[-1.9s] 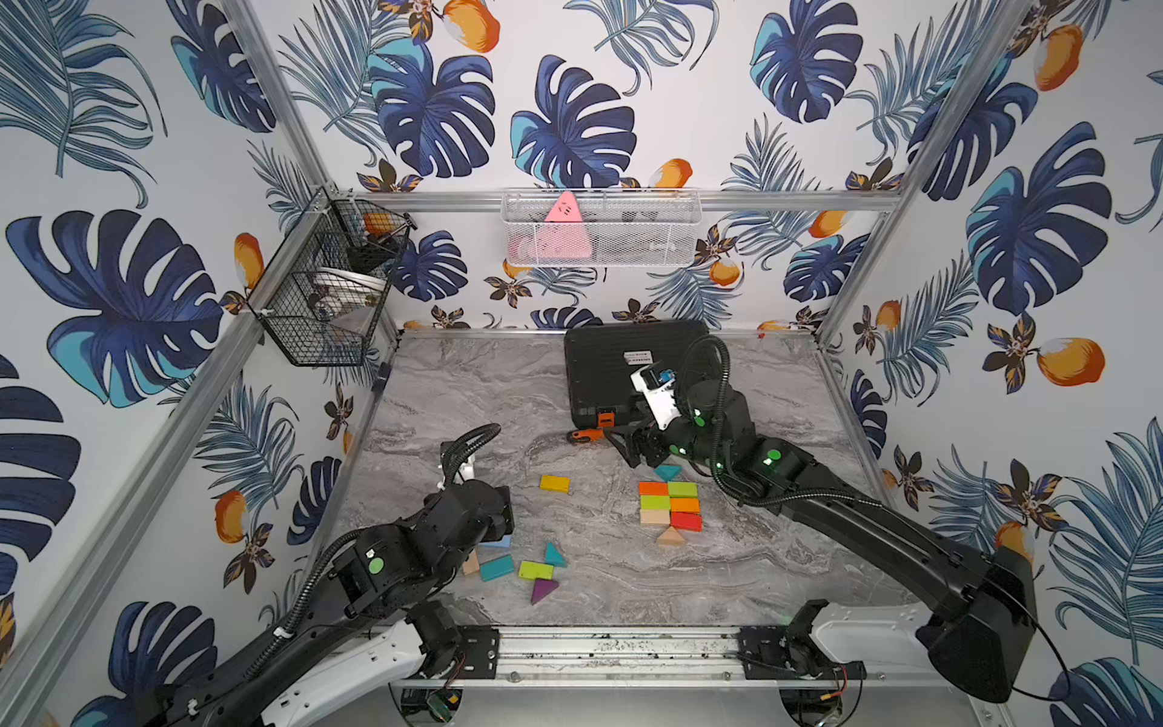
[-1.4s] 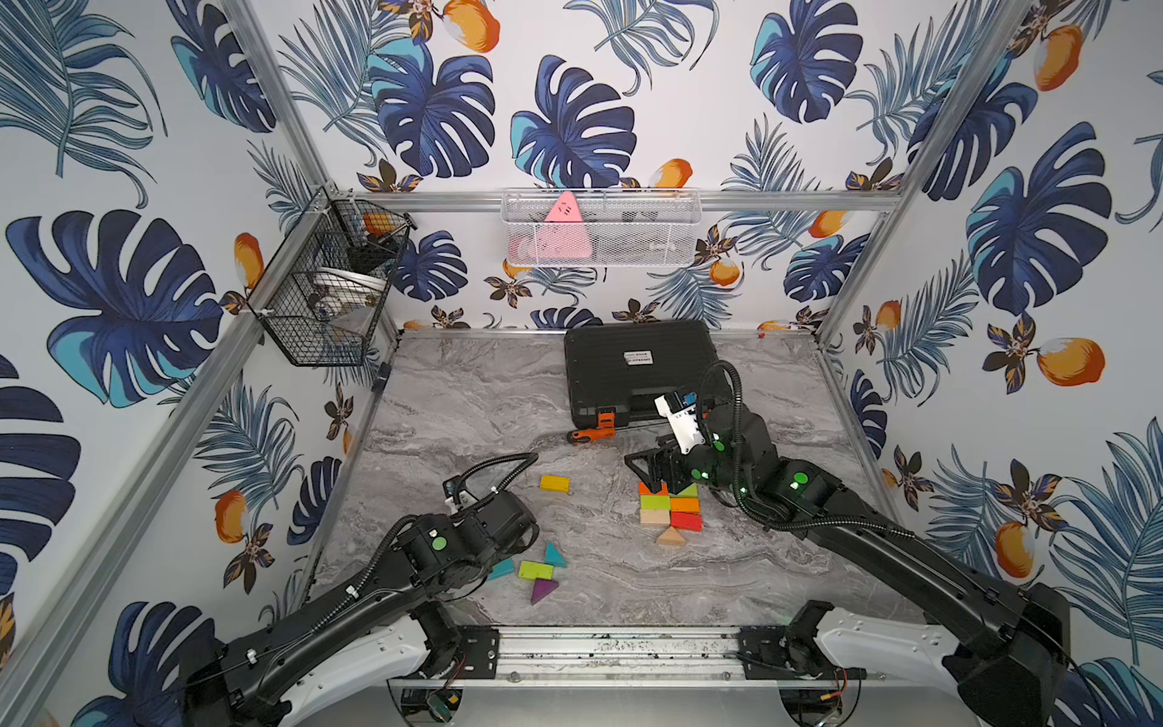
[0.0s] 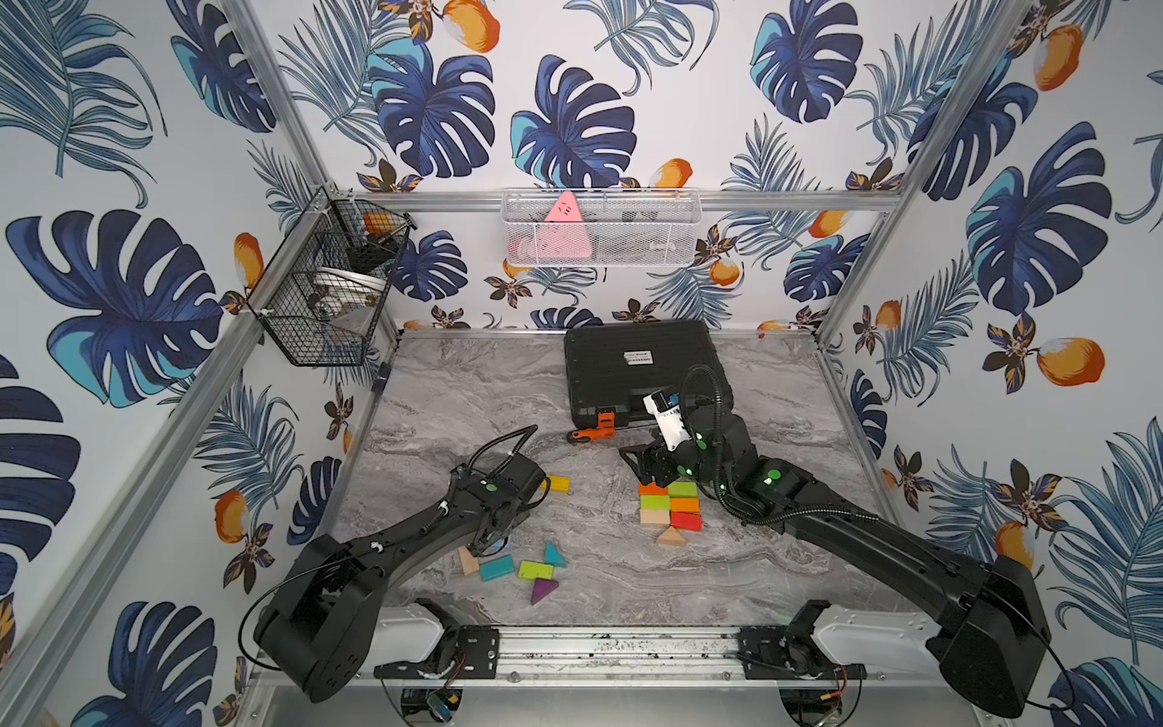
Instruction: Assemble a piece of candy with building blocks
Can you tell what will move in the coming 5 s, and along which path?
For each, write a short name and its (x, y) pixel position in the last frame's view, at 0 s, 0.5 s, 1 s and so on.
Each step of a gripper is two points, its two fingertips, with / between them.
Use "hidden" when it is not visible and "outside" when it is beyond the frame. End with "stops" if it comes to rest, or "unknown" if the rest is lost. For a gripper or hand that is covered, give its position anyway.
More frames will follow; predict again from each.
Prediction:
robot's left gripper: (475, 535)/(507, 512) (488, 534)/(516, 509) (489, 536)/(529, 514) (491, 553)/(530, 537) (492, 550)/(528, 538) (513, 530)/(542, 525) (577, 494)/(605, 496) (585, 487)/(611, 492) (576, 483)/(602, 488) stops
robot's right gripper: (621, 452)/(650, 434) (618, 457)/(645, 439) (618, 459)/(647, 440) (615, 461)/(644, 442) (615, 465)/(644, 446) (634, 479)/(665, 461) (669, 463)/(708, 451) (672, 465)/(712, 455) (668, 469)/(708, 458) stops

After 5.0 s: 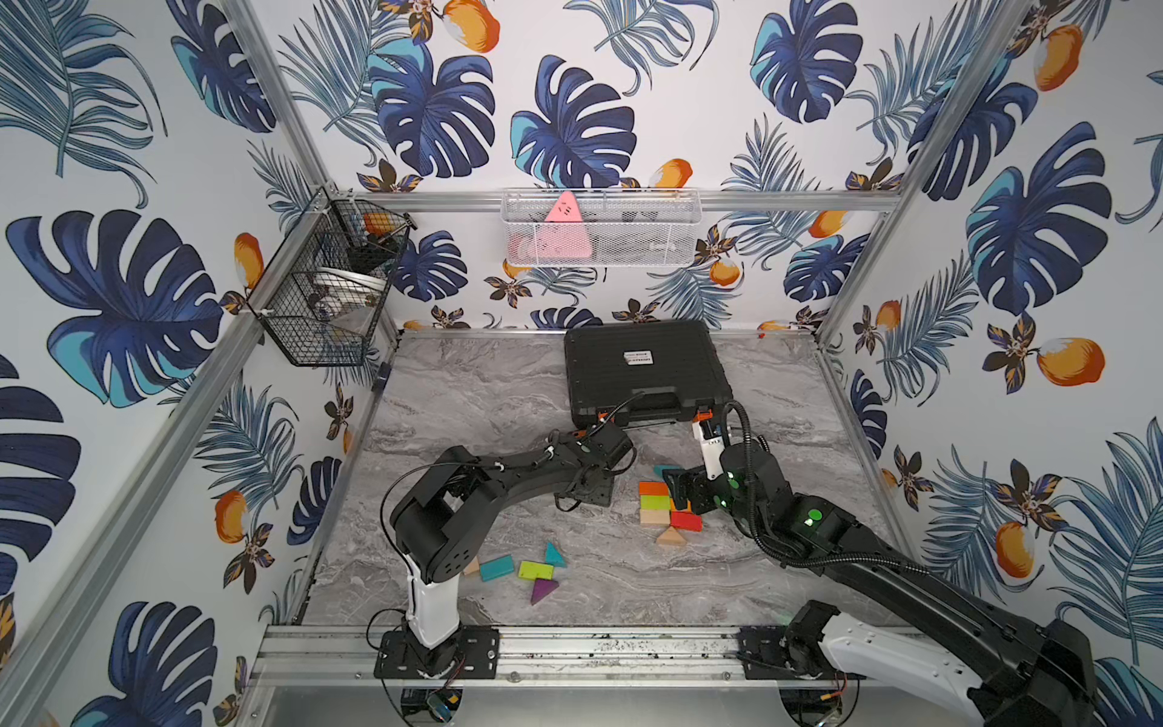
robot's left gripper: (571, 486)/(600, 492) (570, 469)/(605, 474) (474, 471)/(516, 469) (420, 486)/(464, 480) stops
robot's right gripper: (664, 472)/(704, 460) (664, 472)/(703, 460) (588, 533)/(611, 504) (520, 581)/(539, 548) (521, 589)/(538, 558) (530, 581)/(539, 563) (524, 520)/(533, 506) (516, 568)/(534, 539) (528, 583)/(538, 563) (525, 542)/(533, 529) (538, 511)/(544, 499)

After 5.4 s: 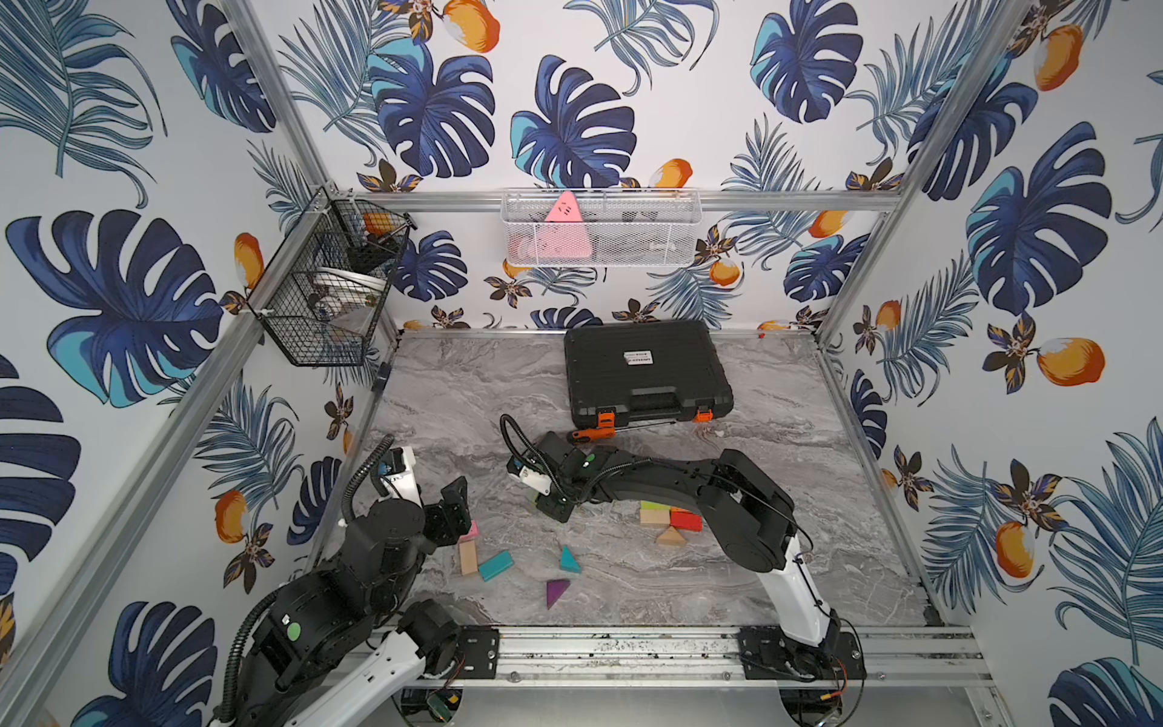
robot's left gripper: (421, 487)/(465, 480) (433, 485)/(477, 480) (452, 522)/(494, 508) (467, 557)/(508, 538) (471, 570)/(511, 553) (479, 560)/(520, 544) (481, 578)/(520, 564) (489, 573)/(523, 561) (492, 565)/(519, 556) (543, 517)/(572, 519) (575, 505)/(601, 514)
robot's right gripper: (543, 506)/(548, 494) (539, 504)/(550, 482) (573, 507)/(590, 486) (588, 505)/(612, 482) (589, 506)/(613, 484) (589, 508)/(613, 486) (588, 508)/(612, 487) (588, 509)/(612, 487) (596, 505)/(622, 485) (627, 479)/(657, 467) (638, 471)/(668, 462)

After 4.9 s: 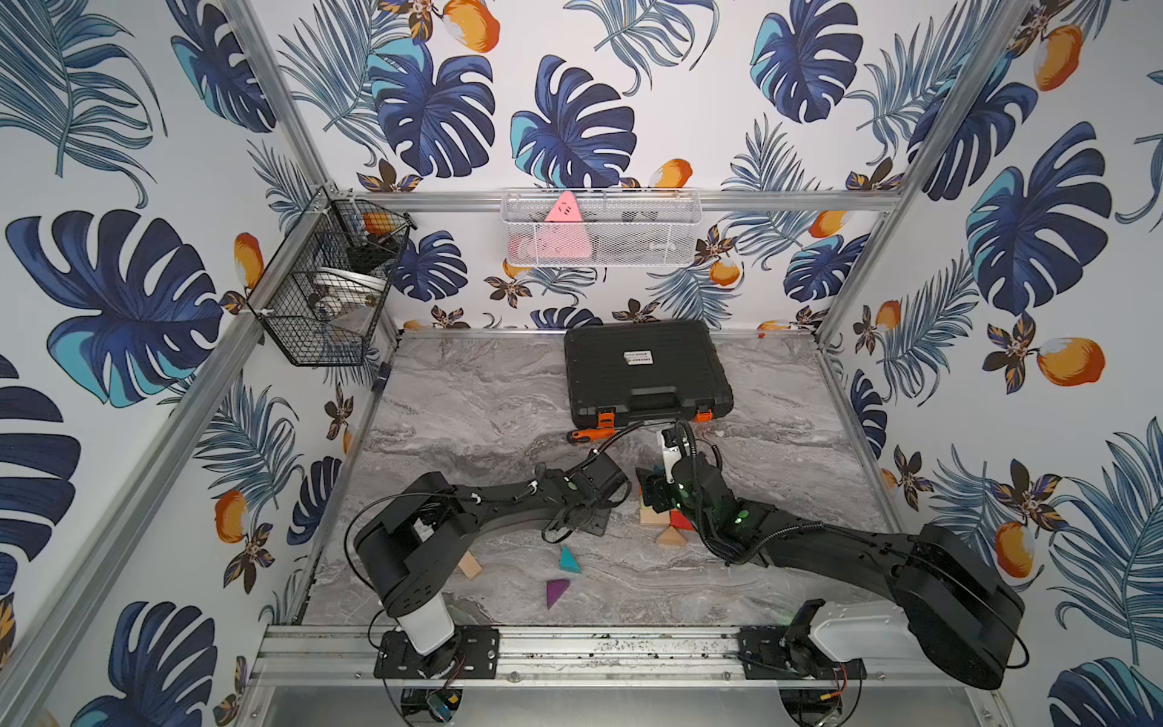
tan wooden rectangular block: (467, 563) (467, 563) (467, 563) (467, 563) (467, 563) (467, 563) (466, 563) (479, 555) (529, 524) (538, 518) (538, 518)
robot's left gripper: (574, 508)/(600, 516) (574, 502)/(600, 510) (567, 497)/(600, 507) (524, 455)/(564, 458) (449, 477)/(492, 477) (440, 481)/(484, 481) stops
robot's right gripper: (638, 470)/(668, 461) (637, 470)/(668, 461) (635, 471)/(666, 462) (628, 469)/(657, 458) (520, 535)/(543, 511) (472, 577)/(497, 547) (447, 585)/(471, 554) (474, 563)/(484, 550) (525, 533)/(534, 521) (532, 525)/(540, 514) (535, 525)/(547, 510)

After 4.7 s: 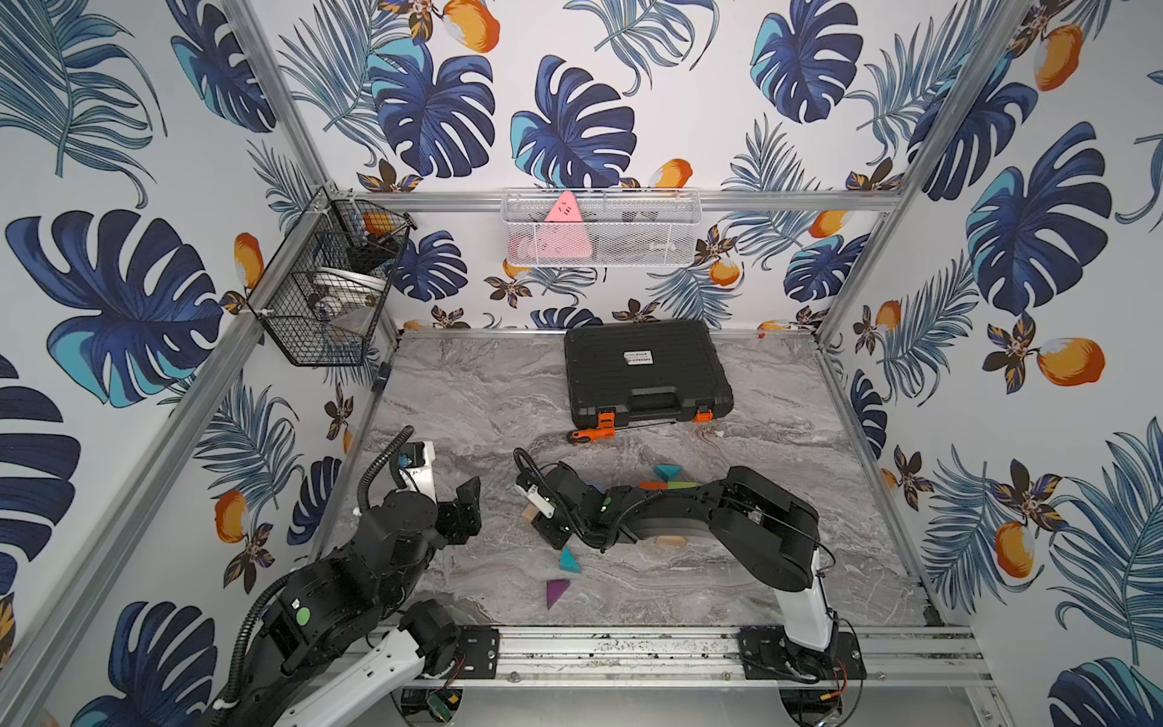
robot's left gripper: (434, 482)/(479, 480) (437, 481)/(482, 480) (432, 488)/(488, 479) (427, 532)/(471, 508) (437, 533)/(478, 506) (449, 535)/(488, 508) (461, 531)/(498, 511) (468, 530)/(497, 517) (480, 531)/(509, 519) (535, 512)/(564, 514) (567, 518)/(596, 529)
robot's right gripper: (535, 523)/(543, 512) (533, 525)/(547, 508) (550, 512)/(568, 490) (581, 516)/(600, 493) (580, 518)/(603, 491) (580, 515)/(604, 489) (580, 514)/(604, 488) (580, 514)/(604, 488) (586, 511)/(611, 486) (622, 481)/(653, 467) (628, 476)/(659, 464)

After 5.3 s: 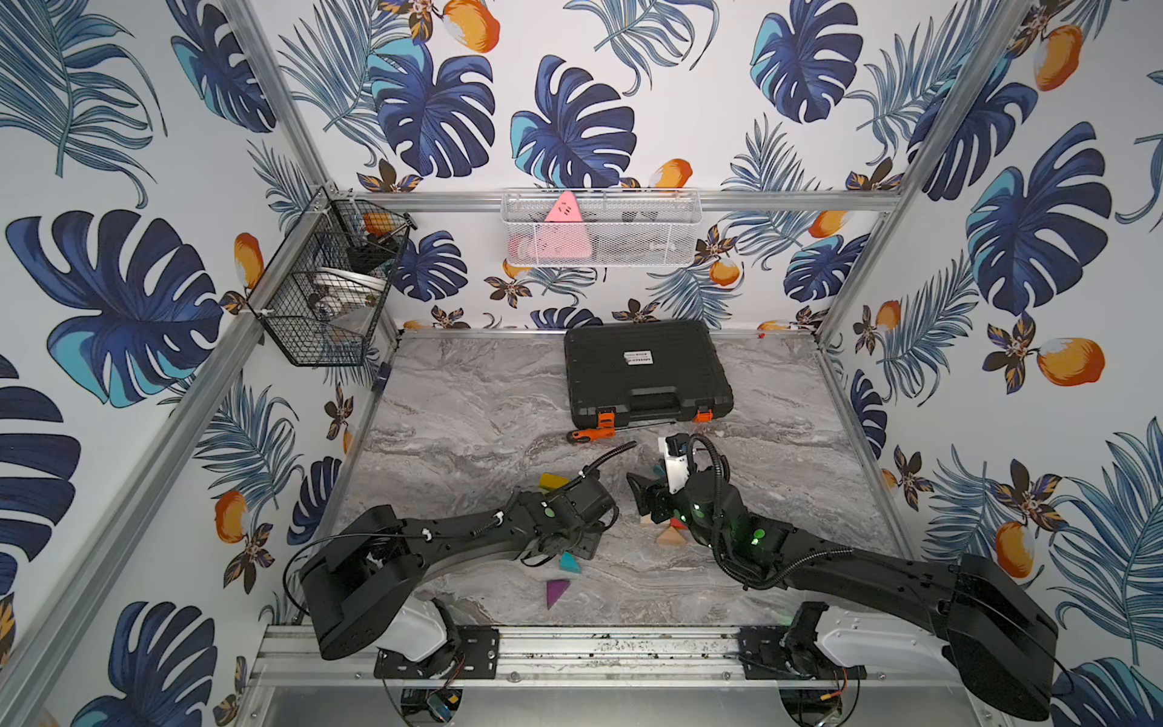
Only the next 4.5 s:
robot's left gripper: (566, 524)/(594, 536) (567, 522)/(594, 535) (562, 520)/(592, 534) (559, 507)/(595, 521) (526, 536)/(556, 542) (532, 544)/(565, 551) (532, 539)/(567, 547) (535, 533)/(570, 542) (541, 530)/(571, 538) (543, 527)/(574, 536)

